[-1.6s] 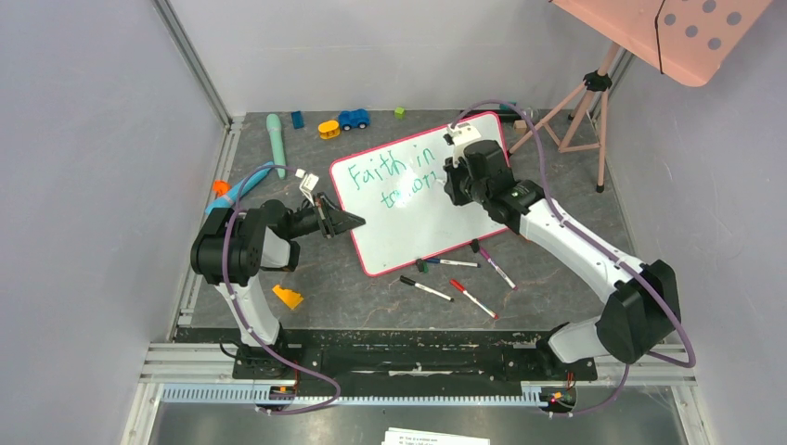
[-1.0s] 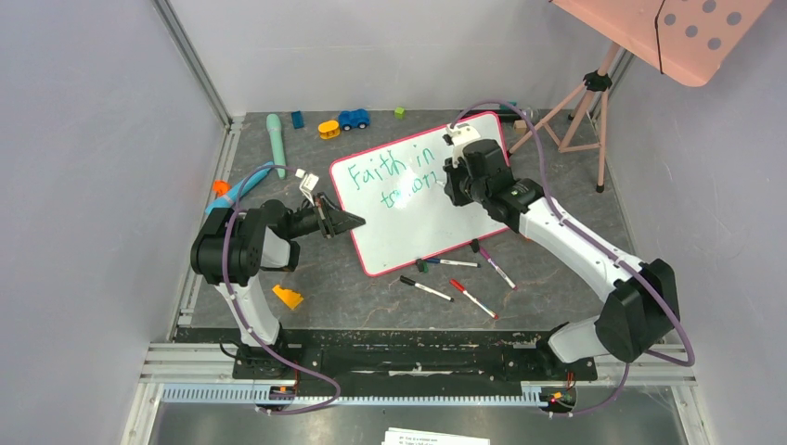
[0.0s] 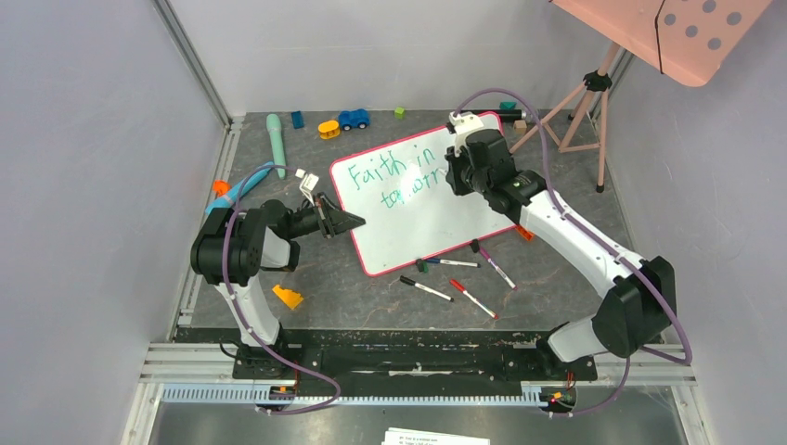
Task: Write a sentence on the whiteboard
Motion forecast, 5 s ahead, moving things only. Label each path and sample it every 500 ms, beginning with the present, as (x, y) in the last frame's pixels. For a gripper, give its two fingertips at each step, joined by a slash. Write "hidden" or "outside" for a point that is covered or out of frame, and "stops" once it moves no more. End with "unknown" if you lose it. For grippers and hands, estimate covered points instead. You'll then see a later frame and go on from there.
green whiteboard marker: (455, 177) (457, 179) (460, 180) (462, 182) (463, 182) (463, 181) (464, 181) (467, 180) stops
robot's right gripper: (451, 176)/(452, 175) (460, 174)/(461, 173) (459, 180)/(460, 179) (458, 180)/(459, 180) (455, 185)/(457, 185) (461, 188)/(462, 188) (460, 180)/(461, 179) (454, 179)/(456, 178) (463, 176)/(465, 176) stops

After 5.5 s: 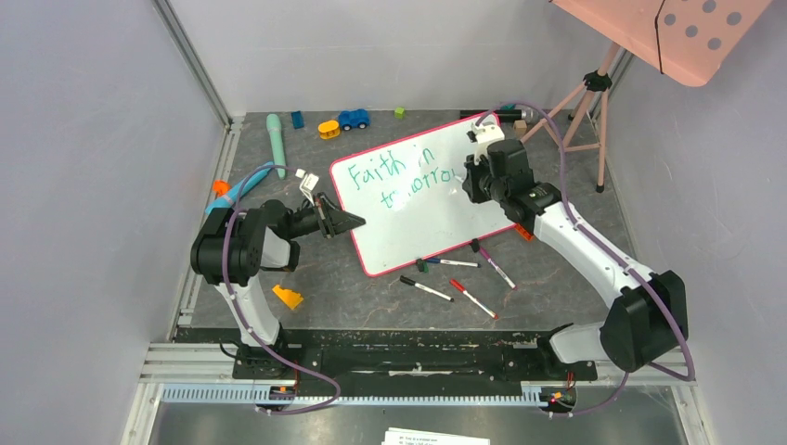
green whiteboard marker: (473, 186) (472, 176) (476, 183) (476, 175) (480, 171) (482, 169) (481, 169) (483, 171) (487, 173) stops
robot's right gripper: (467, 184)/(468, 184) (466, 174)/(468, 173) (470, 181)/(472, 181) (471, 174)/(472, 174) (472, 170)/(474, 169) (476, 166)/(478, 166) (474, 167)/(476, 167) (477, 171)/(478, 170) (481, 171)/(482, 171) stops

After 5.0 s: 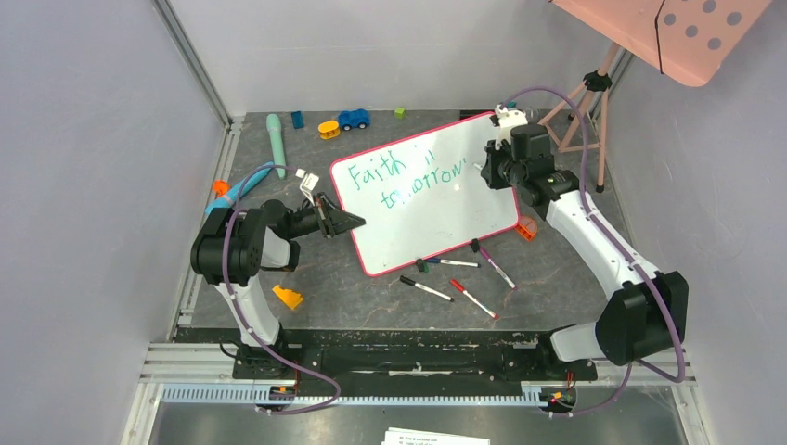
green whiteboard marker: (491, 173) (489, 170) (486, 176) (488, 181) (490, 183) (488, 189) (480, 192) (459, 205) (441, 217) (436, 223) (432, 229)
robot's right gripper: (485, 172)/(486, 171) (482, 168)/(484, 168) (478, 173)/(480, 173) (484, 180)/(485, 179) (485, 183)/(487, 182) (482, 187)/(483, 187) (478, 187)/(479, 187) (469, 196)/(471, 196) (431, 219)/(433, 218) (420, 231)/(421, 231) (422, 230)/(424, 230)

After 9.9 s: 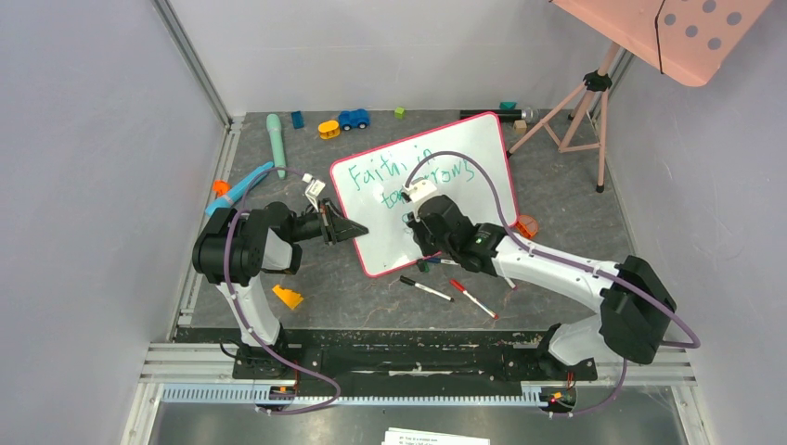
green whiteboard marker: (422, 235) (433, 227) (441, 221) (438, 220) (435, 220) (435, 222) (439, 220) (439, 217) (437, 215) (454, 207) (453, 209)
robot's right gripper: (417, 236)/(418, 235) (431, 216)/(433, 215) (433, 219)/(435, 218) (433, 220)/(434, 219) (431, 219)/(432, 218) (432, 223)/(433, 222) (439, 222)/(440, 221) (437, 216)/(439, 216) (431, 214)/(433, 213) (446, 203)/(448, 203) (447, 206)/(449, 205)

